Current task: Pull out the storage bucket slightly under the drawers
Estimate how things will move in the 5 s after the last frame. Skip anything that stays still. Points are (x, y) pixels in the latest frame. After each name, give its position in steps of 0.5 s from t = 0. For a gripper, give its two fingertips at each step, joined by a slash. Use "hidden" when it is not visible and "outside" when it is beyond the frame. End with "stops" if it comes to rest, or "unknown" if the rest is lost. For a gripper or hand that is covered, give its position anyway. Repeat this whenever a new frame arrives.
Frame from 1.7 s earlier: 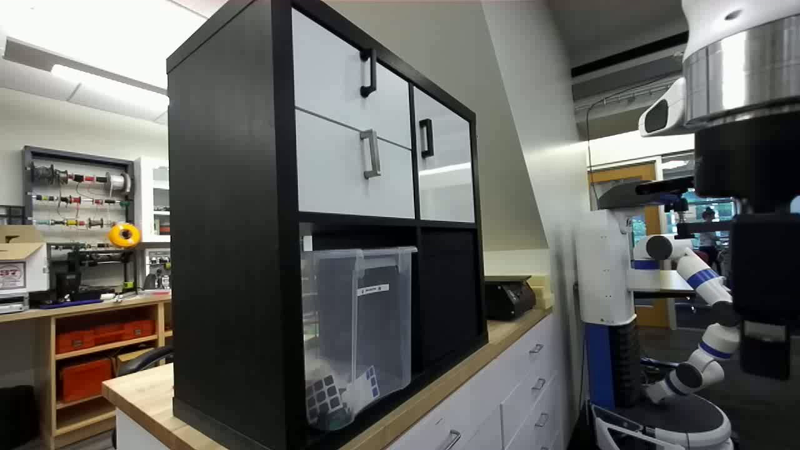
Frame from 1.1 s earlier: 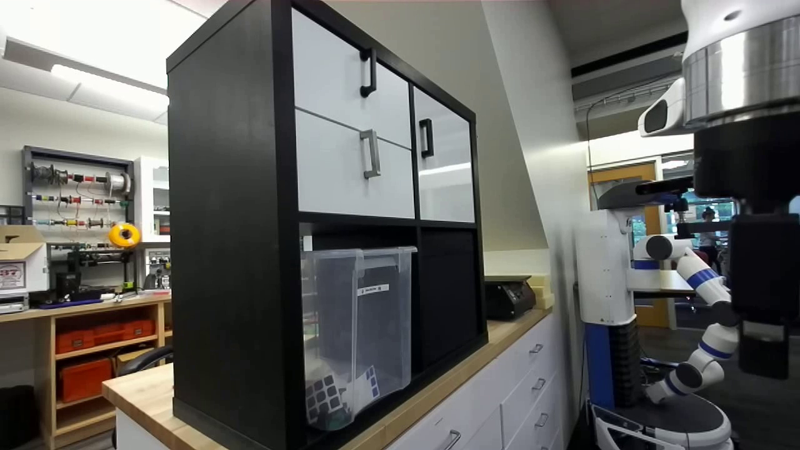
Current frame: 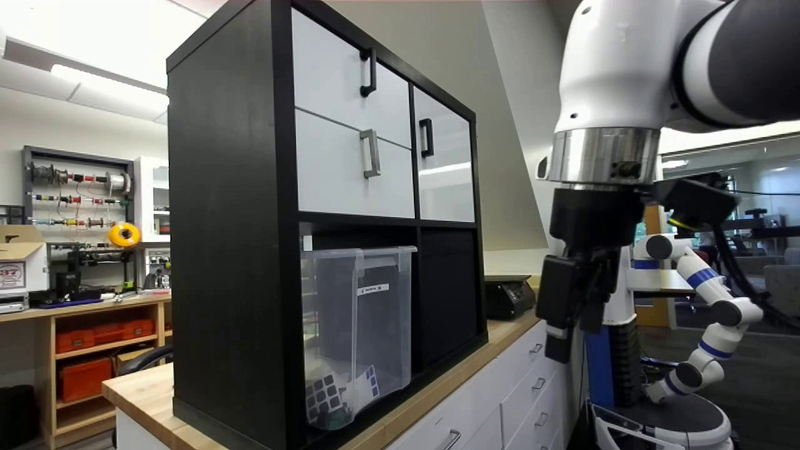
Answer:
gripper: (588, 332)/(559, 357) (517, 328)/(482, 350) (471, 325)/(435, 343) (453, 323)/(418, 339) (450, 321)/(415, 338) (428, 300)/(396, 316) (413, 282)/(382, 297) (394, 250)/(372, 266) (381, 231)/(368, 250) (375, 246)/(375, 267) (369, 240)/(380, 263)

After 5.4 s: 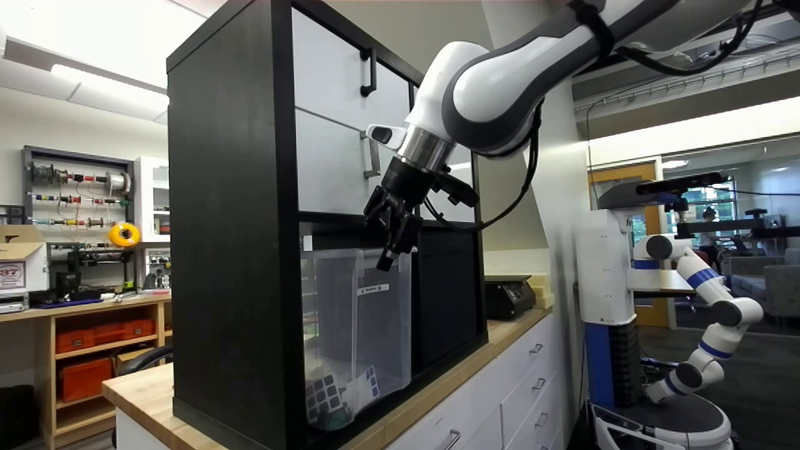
clear plastic storage bin: (340, 333) (340, 333) (340, 333) (343, 333) (350, 334) (362, 338) (370, 340) stops
gripper: (364, 244)/(381, 269) (354, 260)/(373, 285) (351, 261)/(362, 275) (353, 262)/(363, 275) (366, 262)/(377, 275) (389, 261)/(402, 275) (414, 266)/(428, 280) (421, 254)/(447, 279) (419, 245)/(446, 273) (427, 223)/(441, 244) (459, 218)/(460, 228)

